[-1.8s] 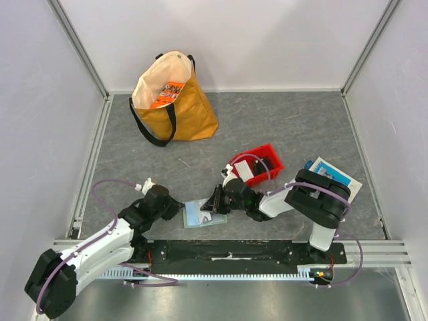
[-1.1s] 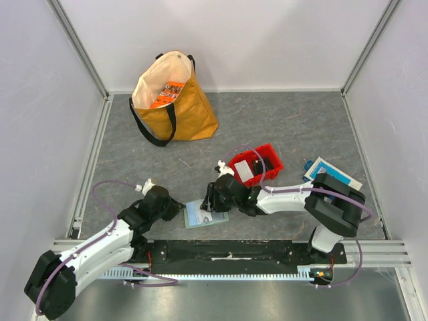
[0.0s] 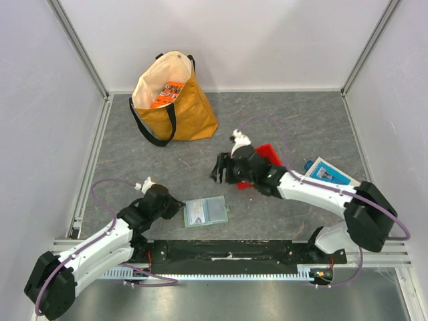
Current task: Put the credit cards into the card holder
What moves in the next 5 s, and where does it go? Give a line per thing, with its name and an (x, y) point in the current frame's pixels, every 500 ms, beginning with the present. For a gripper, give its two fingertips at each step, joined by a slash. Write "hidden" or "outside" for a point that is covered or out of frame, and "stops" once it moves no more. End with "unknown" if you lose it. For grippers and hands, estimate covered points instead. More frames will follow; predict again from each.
silver credit card: hidden hidden hidden hidden (249, 168) (250, 166) (255, 164) (259, 164) (260, 164) (261, 152) (246, 165)
robot's left gripper: (184, 204)/(184, 204) (184, 198)/(184, 198) (183, 197)/(183, 197) (183, 197)/(183, 197) (183, 198)/(183, 198) (184, 198)/(184, 198) (184, 197)/(184, 197) (184, 197)/(184, 197) stops
robot's right gripper: (210, 175)/(224, 174) (238, 164)/(253, 164) (236, 169)/(250, 169) (240, 167)/(249, 167) (247, 166)/(248, 166) (249, 166)/(249, 166) (254, 163)/(254, 163) (263, 164)/(263, 164) (261, 167)/(261, 167) (262, 153)/(262, 153) (221, 180)/(221, 180)

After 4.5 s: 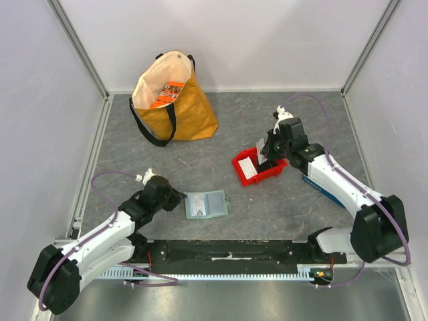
silver credit card: (261, 151) (245, 166) (228, 182) (225, 187) (212, 189) (207, 194) (202, 200) (194, 199) (196, 200) (206, 205) (202, 207)
robot's left gripper: (185, 195)/(185, 195) (186, 194)/(186, 194) (196, 189)/(196, 189) (188, 190)/(188, 190) (177, 205)/(177, 205) stops
robot's right gripper: (261, 152)/(261, 152) (218, 184)/(218, 184) (215, 194)/(215, 194) (226, 187)/(226, 187) (213, 190)/(213, 190) (215, 195)/(215, 195) (206, 201)/(206, 201) (185, 201)/(185, 201) (207, 193)/(207, 193) (206, 208)/(206, 208) (201, 207)/(201, 207)

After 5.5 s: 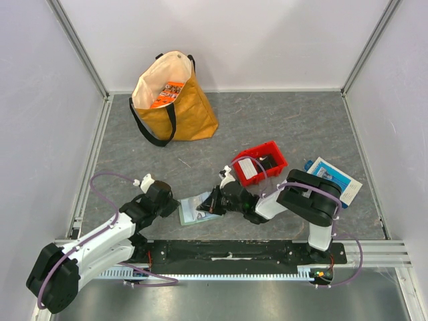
silver credit card: (201, 207) (200, 209) (197, 210) stops
robot's right gripper: (198, 209)/(198, 209) (196, 204)/(206, 205) (194, 206)/(201, 206) (192, 211)/(197, 210) (208, 182)/(222, 179) (242, 159)/(258, 158) (243, 164)/(254, 164) (246, 164)/(250, 164) (251, 162)/(252, 162) (253, 163)/(253, 163) (250, 164)/(250, 164)

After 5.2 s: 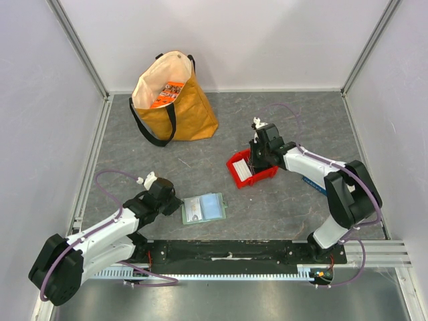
silver credit card: (251, 165) (253, 165) (254, 164) (255, 164) (253, 165) hidden hidden hidden (217, 202) stops
robot's right gripper: (249, 163)/(249, 163) (253, 162)/(253, 162) (258, 160)/(258, 160) (256, 162)/(256, 162) (254, 164)/(254, 164) (248, 154)/(248, 154) (223, 171)/(223, 171) (219, 181)/(219, 181) (217, 196)/(217, 196) stops

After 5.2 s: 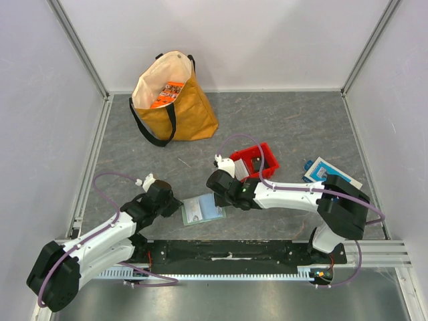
silver credit card: (219, 203) (209, 203) (209, 194) (218, 199) (216, 200) (210, 197) (205, 196) (206, 199) (207, 202) (201, 197) (217, 201)
robot's right gripper: (217, 199)/(217, 199) (205, 201)/(205, 201) (202, 194)/(202, 194) (218, 196)/(218, 196) (213, 201)/(213, 201) (194, 202)/(194, 202) (210, 190)/(210, 190) (217, 196)/(217, 196) (209, 201)/(209, 201) (199, 196)/(199, 196) (218, 197)/(218, 197)

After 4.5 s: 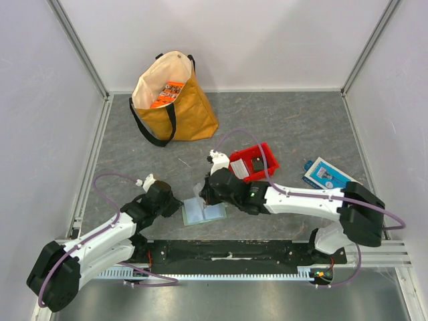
silver credit card: (200, 196) (218, 201) (213, 203) (217, 199) (221, 197) (218, 201) (213, 204) (211, 205) (209, 206) (207, 206) (205, 206)
robot's right gripper: (201, 193)/(201, 193) (218, 198)/(218, 198) (213, 199)/(213, 199) (205, 197)/(205, 197) (221, 195)/(221, 195) (219, 198)/(219, 198) (210, 201)/(210, 201) (195, 205)/(195, 205) (208, 201)/(208, 201) (206, 203)/(206, 203) (205, 204)/(205, 204)

